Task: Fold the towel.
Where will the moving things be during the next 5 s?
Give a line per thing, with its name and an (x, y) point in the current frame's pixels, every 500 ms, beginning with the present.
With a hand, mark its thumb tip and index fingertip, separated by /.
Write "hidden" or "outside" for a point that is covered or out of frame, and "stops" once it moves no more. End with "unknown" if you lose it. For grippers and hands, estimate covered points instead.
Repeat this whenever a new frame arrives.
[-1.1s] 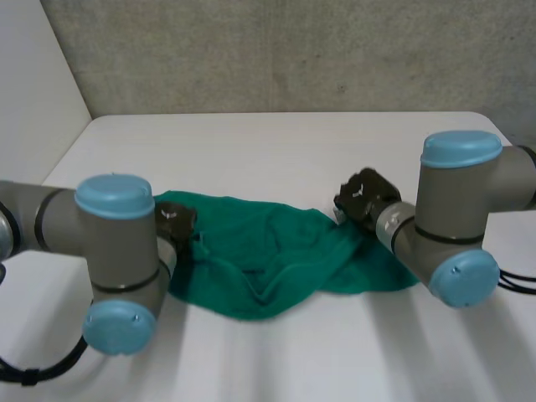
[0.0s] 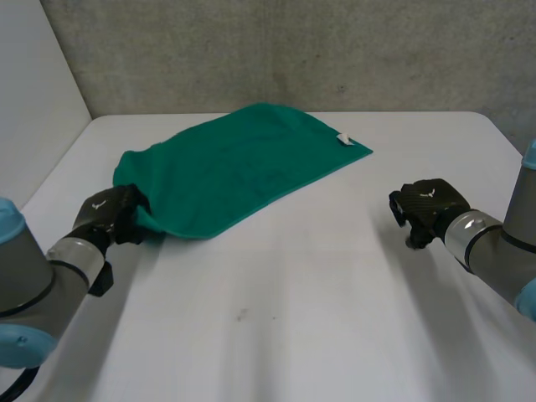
green towel: (230, 166) (201, 144) (225, 147) (264, 178) (285, 78) (288, 96) (287, 143) (286, 185) (281, 206) (297, 239) (297, 227)
left hand: (146, 234)/(148, 209) (136, 80)/(127, 33) outside (67, 116)/(67, 88) outside outside outside (114, 194)/(109, 168) (92, 232)/(87, 205) (109, 237)/(108, 209) (148, 207)/(143, 154)
right hand: (410, 244)/(400, 223) (365, 217)/(357, 160) (336, 197)/(336, 175) (449, 166)/(429, 142) outside outside outside (421, 225)/(409, 193) (451, 259)/(426, 231) (452, 238)/(428, 211) (420, 195)/(404, 164)

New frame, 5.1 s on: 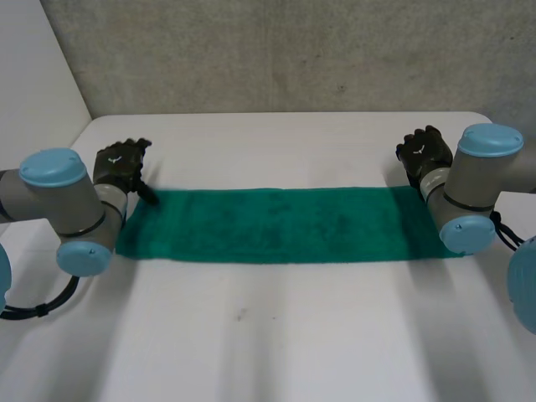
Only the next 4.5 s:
green towel: (296, 224) (296, 224) (296, 224) (336, 230) (340, 235) (300, 236) (301, 236) (305, 236) (292, 240) (266, 244)
left hand: (156, 201)/(150, 142) (153, 203)/(149, 134) (157, 240)/(154, 169) (157, 246)/(154, 174) (156, 245)/(154, 172) (190, 236)/(193, 160) (241, 240)/(250, 168) (233, 258)/(241, 192) (218, 242)/(222, 169) (218, 220)/(214, 148)
right hand: (414, 186)/(399, 154) (451, 215)/(433, 155) (463, 253)/(450, 213) (503, 221)/(490, 191) (412, 218)/(393, 193) (274, 247)/(246, 208) (354, 251)/(332, 200) (389, 255)/(377, 226) (347, 253)/(321, 211) (261, 273)/(228, 214)

